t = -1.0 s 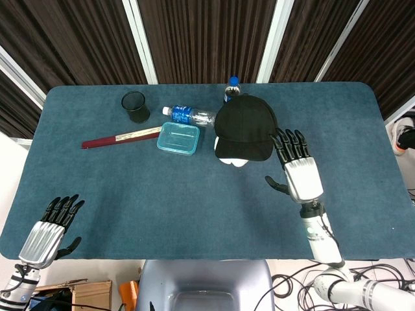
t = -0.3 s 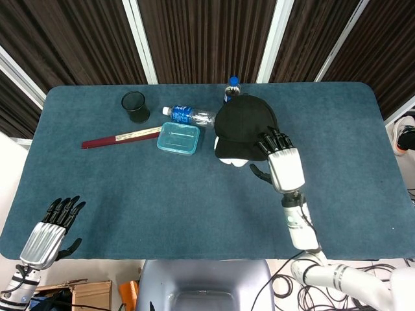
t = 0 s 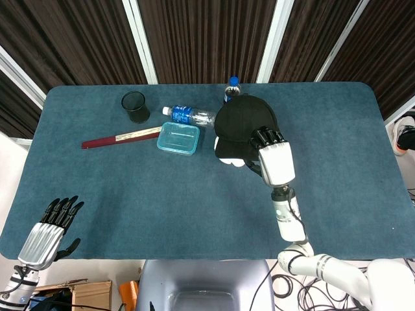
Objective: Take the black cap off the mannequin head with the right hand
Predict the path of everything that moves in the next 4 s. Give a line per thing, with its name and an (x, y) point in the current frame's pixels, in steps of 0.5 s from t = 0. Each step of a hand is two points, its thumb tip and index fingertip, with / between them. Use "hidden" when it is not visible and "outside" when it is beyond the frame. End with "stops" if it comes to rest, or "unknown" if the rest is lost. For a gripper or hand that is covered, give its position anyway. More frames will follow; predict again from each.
black baseball cap: (245, 128) (246, 126) (246, 123) (267, 102) (304, 106) (319, 144) (300, 171) (299, 186) (303, 195)
right robot hand: (246, 159)/(250, 139) (247, 153)/(248, 137) (248, 150)/(246, 133) (266, 136)/(259, 123) (303, 142)/(299, 130) (320, 173)/(322, 160) (299, 197)/(297, 181) (300, 222)/(294, 192) (313, 246)/(304, 207)

